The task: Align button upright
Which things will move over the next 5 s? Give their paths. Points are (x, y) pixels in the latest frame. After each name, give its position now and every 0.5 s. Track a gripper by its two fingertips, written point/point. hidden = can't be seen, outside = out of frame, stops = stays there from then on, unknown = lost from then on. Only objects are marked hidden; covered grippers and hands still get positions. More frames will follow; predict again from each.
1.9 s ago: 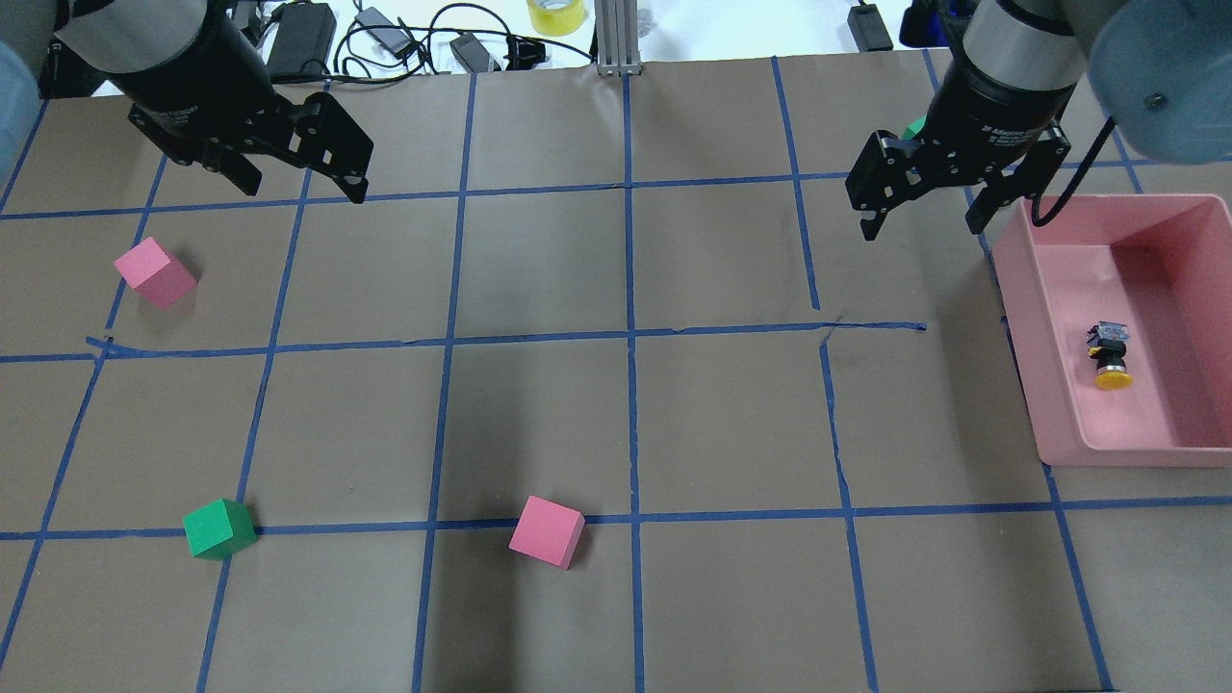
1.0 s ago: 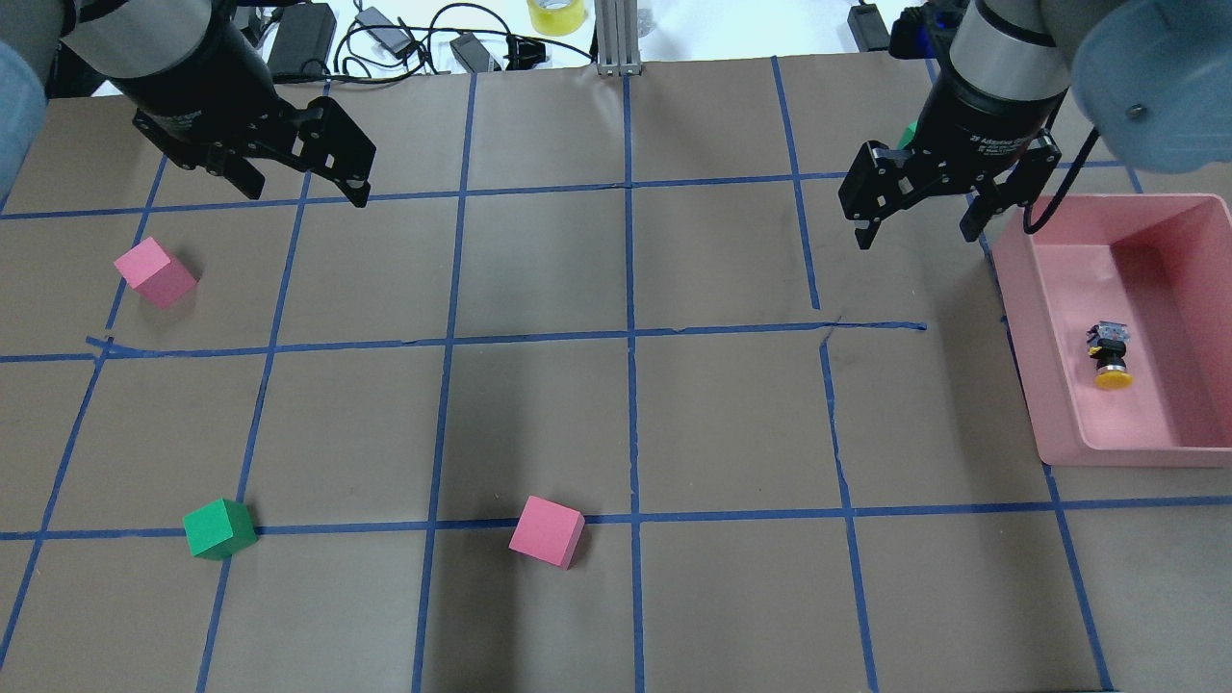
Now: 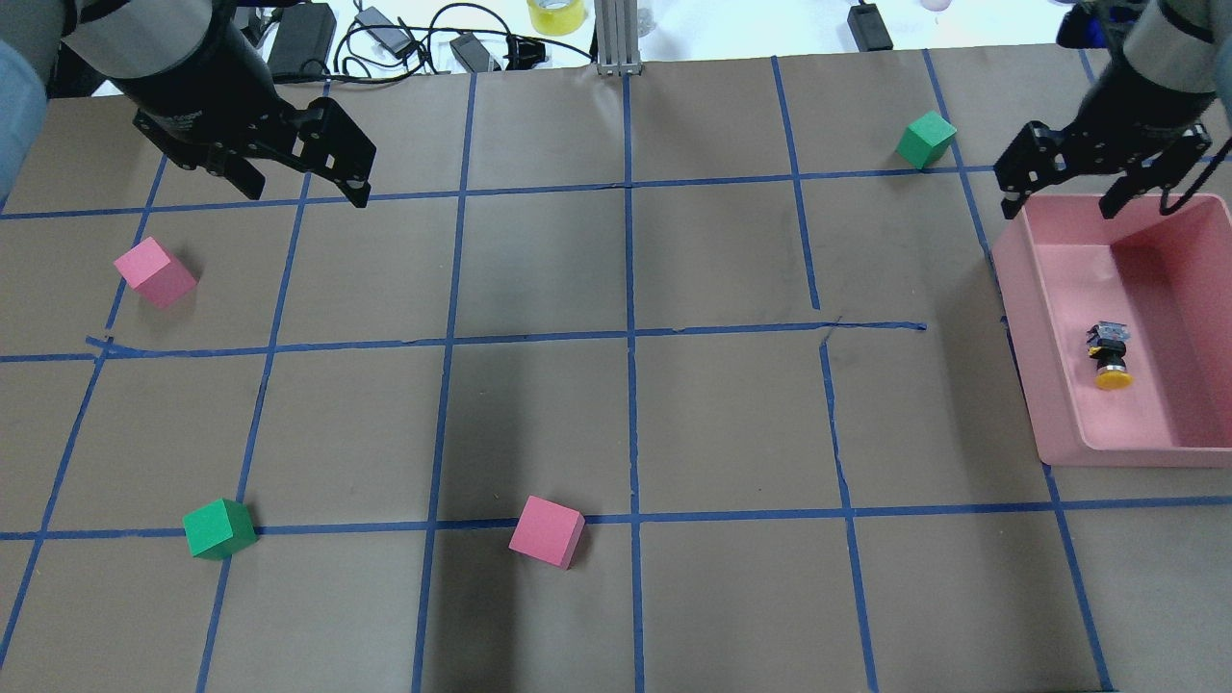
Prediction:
yellow-capped black push button: (1109, 354) (1109, 354) (1109, 354) (1113, 357) (1129, 352) (1144, 310) (1046, 276) (877, 270) (736, 273) (643, 273) (612, 279)
robot's right gripper: (1011, 212)/(1102, 212) (1082, 261)/(1165, 264) (1088, 319)/(1164, 325) (1076, 342)/(1136, 349) (1103, 340)/(1136, 344) (1120, 298)/(1156, 302) (1035, 259)/(1071, 260) (847, 255)/(879, 254) (714, 260)/(744, 261) (624, 262)/(652, 265) (590, 267)/(637, 272)

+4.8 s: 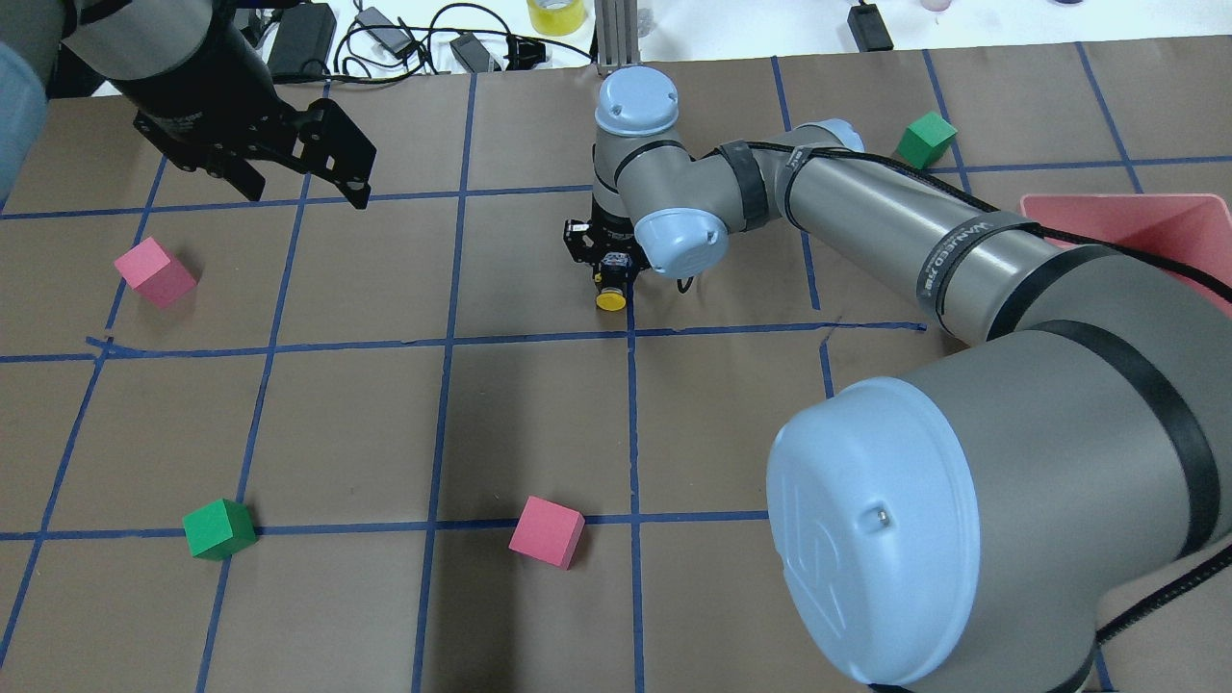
robot's right gripper: (600, 271)/(633, 275) (593, 232)/(659, 239) (744, 200)/(822, 199) (874, 203)/(968, 198) (892, 209)/(992, 202) (892, 213)/(991, 207) stops

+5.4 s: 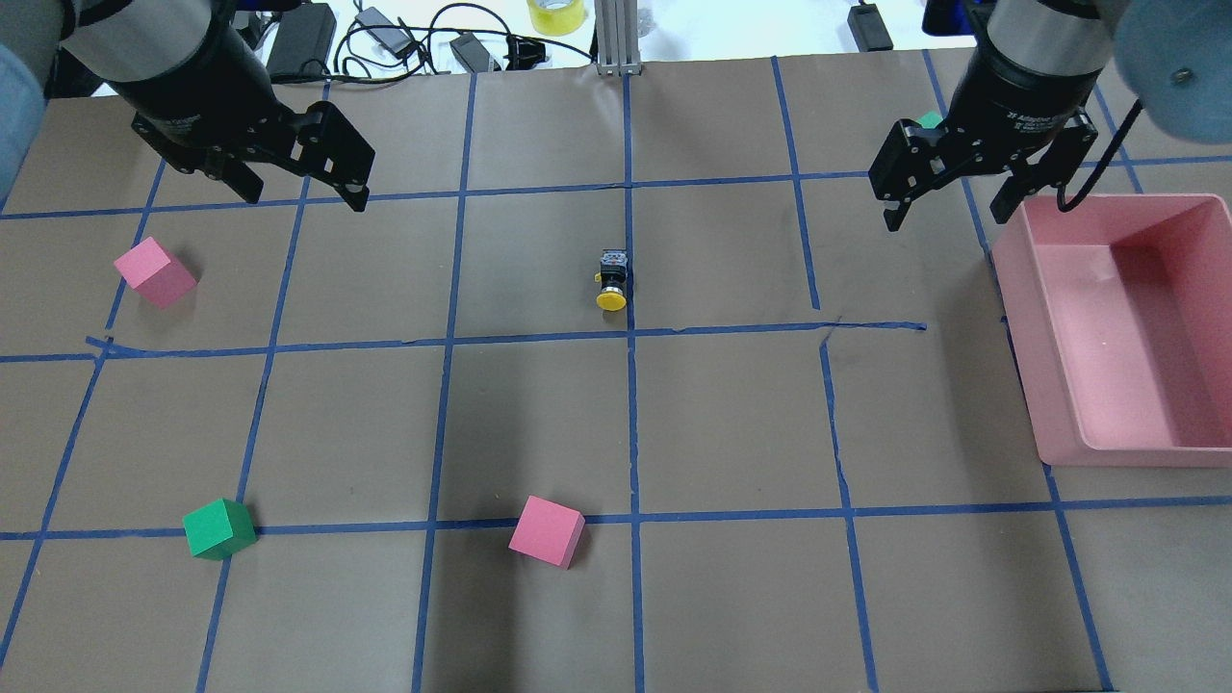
robot's left gripper: (262, 197)/(359, 202) (262, 197)/(360, 202) (262, 196)/(360, 201) (262, 197)/(360, 202) (266, 196)/(363, 201) (291, 191)/(383, 195) (418, 215)/(498, 212) (513, 232)/(585, 225) (557, 233)/(623, 230) (565, 247)/(628, 246) (570, 247)/(632, 249)

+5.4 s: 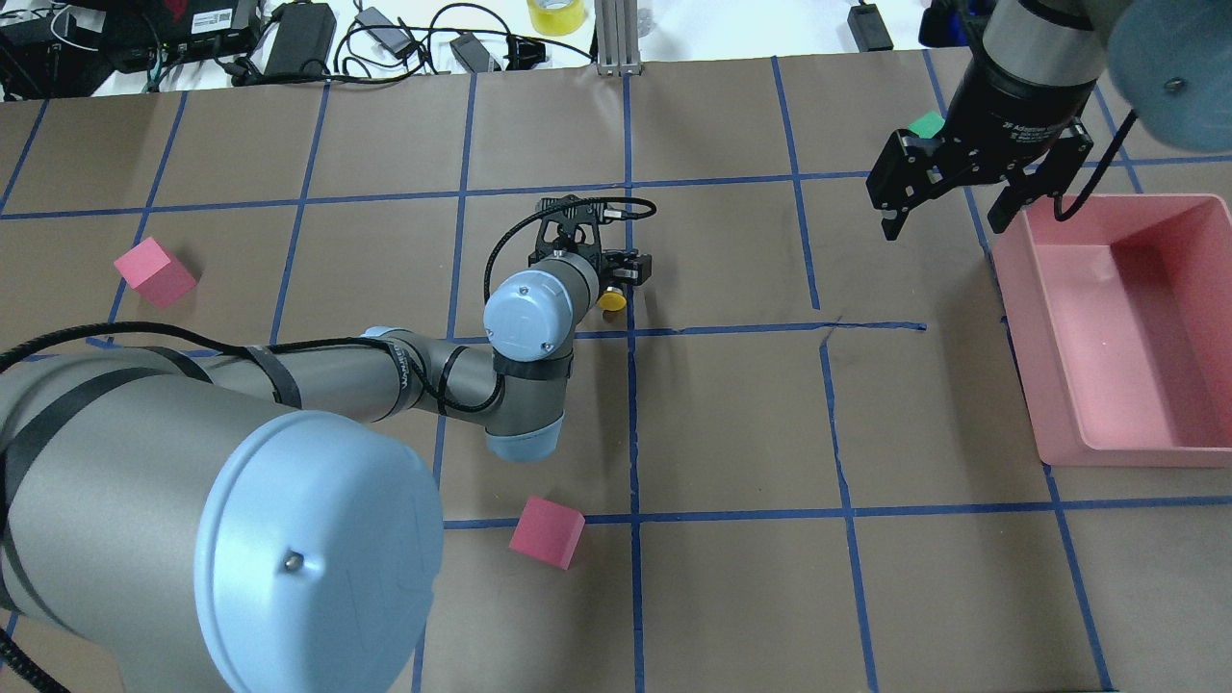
yellow-capped black push button: (612, 279) (612, 279) (612, 279) (612, 279) (610, 274) (607, 266) (604, 259) (605, 268) (607, 285) (613, 287) (616, 308)
robot's left gripper: (574, 250)/(633, 253) (575, 259)/(631, 261) (579, 264)/(633, 265) (580, 283)/(631, 284) (592, 294)/(636, 295) (602, 290)/(626, 291) (595, 270)/(621, 270) (588, 301)/(614, 291) (613, 321)/(633, 300) (623, 303)/(639, 280) (624, 325)/(640, 303)

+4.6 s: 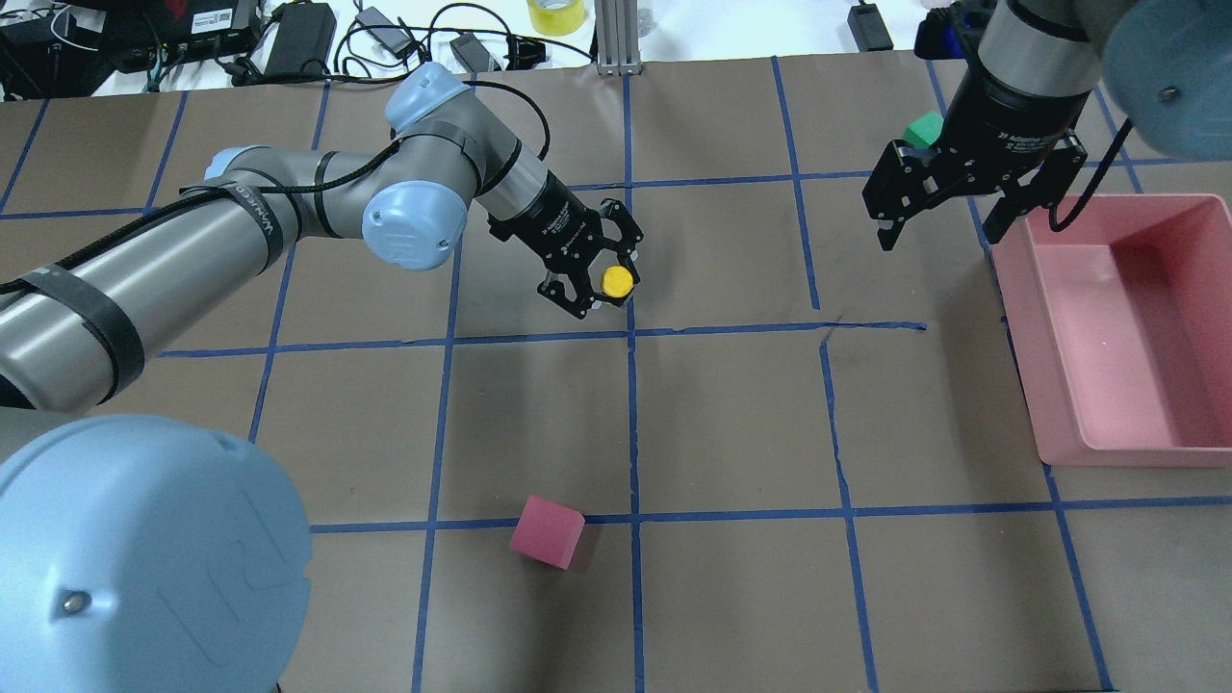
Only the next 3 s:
yellow-capped black push button: (614, 287) (617, 308) (620, 310) (630, 310) stops
robot's left gripper: (623, 306)/(639, 283) (624, 326)/(640, 304) (624, 327)/(641, 304) (605, 321)/(646, 265) (570, 259)/(623, 196) (433, 245)/(524, 208) (319, 207)/(425, 205)

